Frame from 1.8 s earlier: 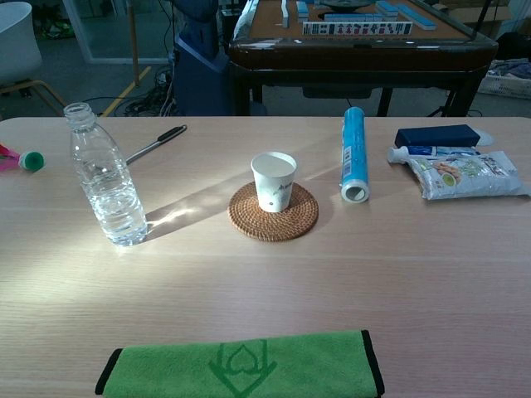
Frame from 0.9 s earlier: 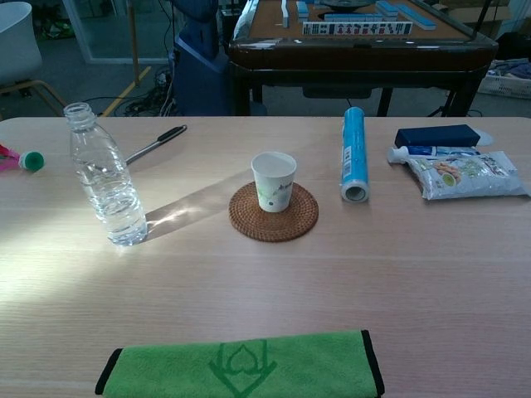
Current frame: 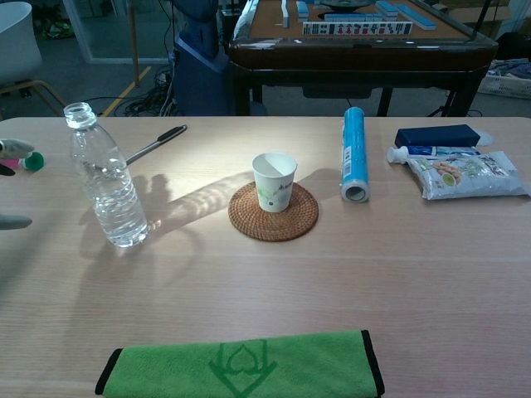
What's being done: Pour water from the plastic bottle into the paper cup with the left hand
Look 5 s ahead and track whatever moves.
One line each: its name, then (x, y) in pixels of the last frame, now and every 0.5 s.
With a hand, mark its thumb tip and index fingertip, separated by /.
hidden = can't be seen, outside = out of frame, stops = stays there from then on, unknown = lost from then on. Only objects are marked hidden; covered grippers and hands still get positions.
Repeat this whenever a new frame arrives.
clear plastic bottle: (106, 179) (106, 179) (106, 179) (106, 179) (106, 179) (106, 179) (114, 182) (127, 176) (142, 165) (149, 166) (155, 169)
five-fingered robot hand: (30, 221)/(32, 148) (60, 217)/(59, 151) (85, 216)/(83, 156) (103, 216)/(102, 161) (118, 212)/(113, 164) (133, 208)/(122, 167) (144, 202)/(129, 166) (158, 197)/(144, 156) (164, 197)/(159, 145) (163, 197)/(170, 144) (162, 197)/(176, 147)

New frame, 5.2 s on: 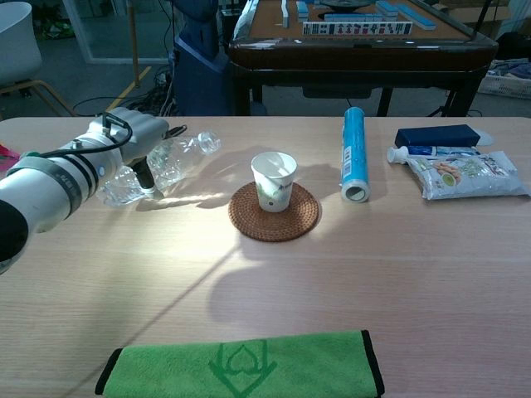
clear plastic bottle: (157, 170) (167, 170) (182, 169) (190, 163) (195, 157) (195, 154) (195, 148) (197, 144) stops
five-fingered robot hand: (161, 197)/(178, 148) (167, 197)/(186, 149) (177, 197)/(198, 150) (180, 190)/(204, 145) (184, 185)/(208, 139) (188, 179)/(211, 138) (191, 172)/(213, 133) (191, 167)/(215, 130) stops

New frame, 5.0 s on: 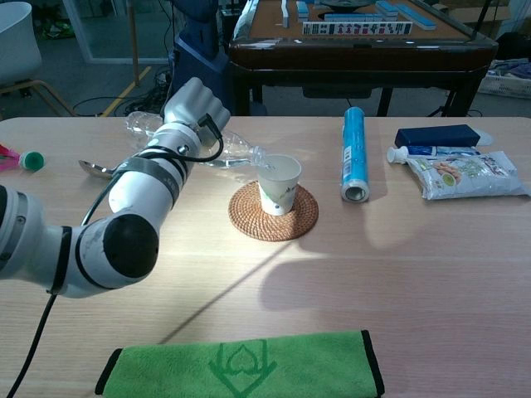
clear plastic bottle: (194, 143) (187, 157) (178, 166) (164, 161) (138, 135) (93, 137) (80, 160) (78, 165) (83, 176) stops
five-fingered robot hand: (187, 167)/(212, 130) (182, 183)/(202, 141) (175, 194)/(191, 146) (175, 188)/(183, 138) (164, 162)/(156, 114) (127, 159)/(108, 119) (114, 178)/(92, 142) (113, 185)/(89, 147) (113, 200)/(93, 156) (108, 197)/(91, 149) (90, 196)/(71, 139)

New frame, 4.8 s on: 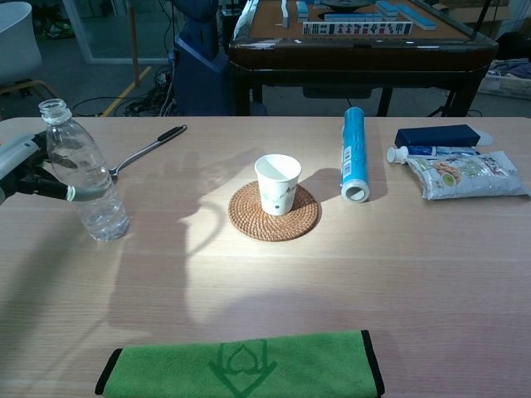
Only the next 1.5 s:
five-fingered robot hand: (105, 192)/(85, 139) (68, 203)/(51, 138) outside outside

